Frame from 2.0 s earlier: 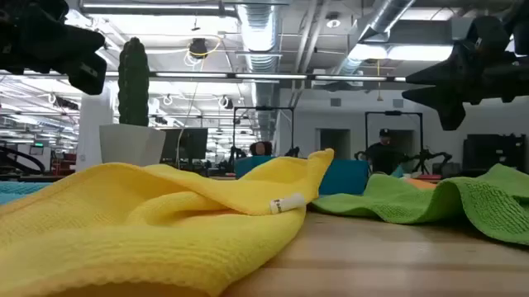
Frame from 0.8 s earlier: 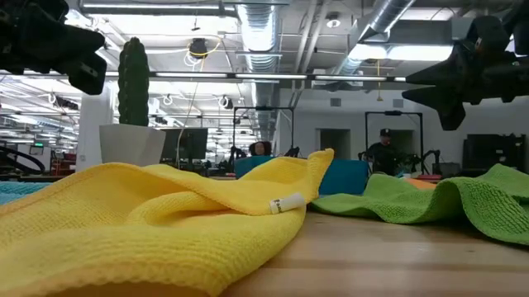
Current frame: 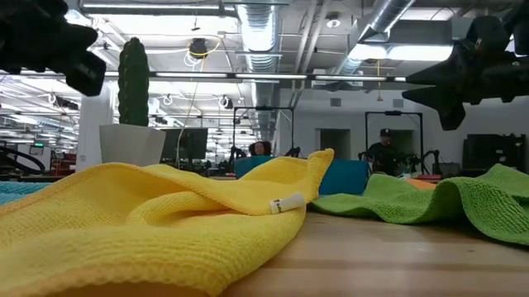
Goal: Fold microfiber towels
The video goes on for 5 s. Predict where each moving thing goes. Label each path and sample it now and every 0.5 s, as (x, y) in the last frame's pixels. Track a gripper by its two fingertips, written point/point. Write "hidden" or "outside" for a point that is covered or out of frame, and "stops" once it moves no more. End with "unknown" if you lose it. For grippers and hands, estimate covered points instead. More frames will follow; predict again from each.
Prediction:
blue microfiber towel: (58, 191) (58, 191) (58, 191) (58, 191) (58, 191) (58, 191) (58, 191) (58, 191) (58, 191) (60, 178) (66, 142)
robot's left gripper: (97, 35)/(97, 35) (134, 62)/(134, 61) (132, 75)/(132, 75) (133, 70)/(133, 69) outside (107, 83)/(110, 64) (61, 146)/(56, 132) (81, 181)/(74, 177) (68, 200)/(64, 200) (81, 155)/(81, 154) (102, 57)/(102, 57)
robot's right gripper: (405, 82)/(402, 97) (400, 77)/(400, 96) (400, 83)/(401, 102) (401, 55)/(400, 75) (351, 12)/(352, 31) (296, 28)/(298, 43) (281, 75)/(282, 88) (275, 70)/(277, 83) (275, 70)/(277, 84) (230, 96)/(235, 105) (217, 129)/(223, 134)

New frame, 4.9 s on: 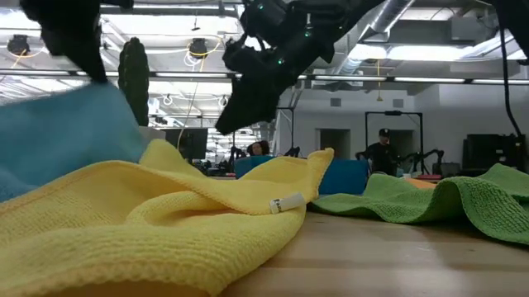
blue microfiber towel: (64, 148) (70, 118) (79, 111) (80, 111) (80, 111) (80, 111) (81, 112) (123, 112) (226, 96) (260, 82) (236, 83)
robot's left gripper: (103, 79)/(103, 79) outside outside outside outside outside outside outside outside outside outside
robot's right gripper: (218, 130)/(224, 135) (218, 127)/(222, 130) (214, 124)/(215, 127) (231, 145)/(228, 146) (241, 164)/(239, 162) (241, 187)/(239, 184) (238, 176)/(238, 176) (268, 81)/(268, 81) outside outside outside

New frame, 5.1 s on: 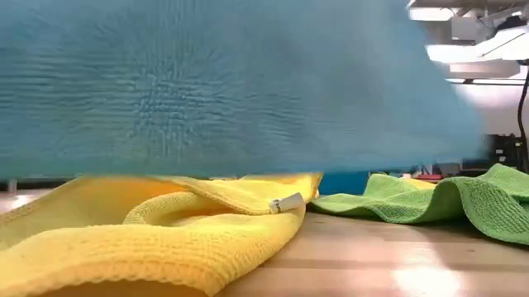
blue microfiber towel: (223, 85) (185, 95) (236, 93) (242, 124) (217, 144) (213, 141) (216, 140) (221, 142) (226, 145) (230, 152) (231, 164)
robot's left gripper: outside outside outside outside (59, 51)/(59, 51) (56, 73)/(56, 73) (41, 64)/(41, 64) (3, 65)/(3, 65) outside outside outside
robot's right gripper: outside outside outside (382, 28)/(382, 29) (356, 101)/(357, 101) (349, 110)/(349, 110) (376, 87)/(376, 87) (405, 82)/(404, 82) (422, 87)/(422, 88) (426, 112)/(424, 114) (443, 133)/(438, 137)

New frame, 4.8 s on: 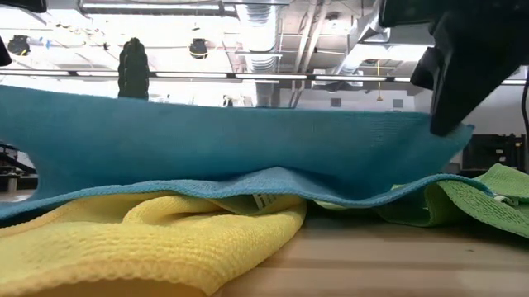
blue microfiber towel: (231, 157) (231, 174) (231, 185) (231, 185) (231, 185) (231, 186) (231, 185) (231, 186) (229, 189) (220, 191) (205, 195)
yellow microfiber towel: (147, 236) (147, 236) (147, 236) (147, 236) (147, 236) (147, 236) (147, 236) (153, 233) (184, 221) (292, 195) (381, 175)
green microfiber towel: (450, 203) (450, 203) (450, 203) (450, 203) (450, 203) (450, 203) (450, 203) (450, 202) (455, 202) (466, 206) (474, 208)
robot's left gripper: outside outside (61, 58)/(56, 38) (66, 143)/(63, 134) (55, 179)/(52, 172) (48, 195)/(47, 190) (45, 176)/(44, 167) (89, 140)/(89, 136) (46, 208)/(46, 208) (40, 213)/(40, 213) (35, 215)/(35, 215)
robot's right gripper: (439, 134)/(436, 136) (456, 129)/(446, 134) (397, 103)/(391, 112) (378, 135)/(370, 137) (303, 131)/(306, 134) (298, 174)/(302, 171) (303, 201)/(305, 196) (305, 197)/(305, 197) (314, 194)/(314, 194) (387, 155)/(387, 155) (449, 116)/(449, 116)

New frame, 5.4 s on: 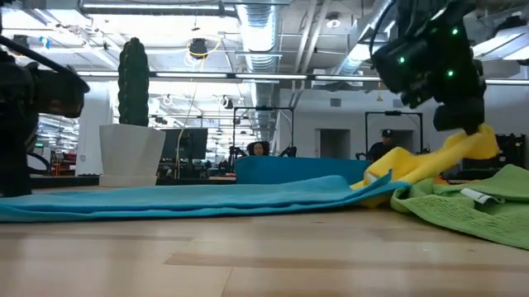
blue microfiber towel: (192, 200) (190, 200) (188, 200) (187, 200) (185, 199) (181, 200) (177, 200) (173, 199) (159, 199) (135, 198) (146, 196)
yellow microfiber towel: (422, 167) (422, 172) (422, 178) (422, 184) (421, 185) (419, 186) (418, 186) (418, 186) (416, 186) (410, 186) (410, 186)
robot's left gripper: outside (10, 189)/(10, 189) (36, 156)/(36, 156) outside outside (7, 189)/(7, 189) (15, 187)/(15, 187) (31, 184)/(31, 184) outside outside outside
robot's right gripper: (473, 131)/(473, 128) (397, 106)/(407, 109) (363, 157)/(364, 158) (409, 190)/(410, 189) (369, 140)/(371, 141) (311, 166)/(312, 168) (320, 187)/(321, 188) (320, 138)/(321, 140) (321, 155)/(321, 157) (284, 171)/(283, 174) (292, 197)/(291, 197)

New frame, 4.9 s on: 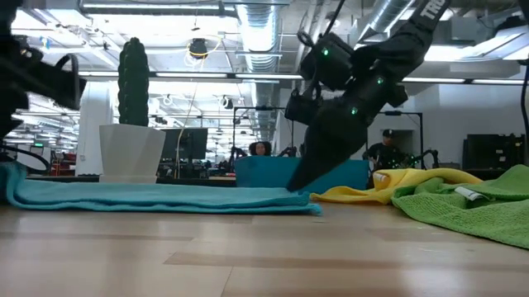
blue microfiber towel: (145, 196) (149, 197) (152, 198) (158, 198) (159, 199) (160, 199) (165, 198) (170, 197) (173, 193) (170, 185) (164, 181)
robot's left gripper: outside outside (135, 105)/(135, 105) (208, 148)/(208, 148) (232, 177)/(232, 177) (224, 183)/(224, 183) (207, 190)/(207, 190) (210, 187)/(210, 187) (223, 140)/(223, 140) (167, 147)/(167, 147) (159, 167)/(159, 167)
robot's right gripper: (289, 192)/(288, 193) (295, 201)/(295, 201) (303, 203)/(303, 203) (310, 201)/(310, 201) (313, 203)/(313, 203) (313, 203)/(313, 203) (313, 202)/(313, 203) (305, 182)/(305, 183) (291, 167)/(291, 167) (259, 134)/(259, 135) (247, 124)/(247, 125)

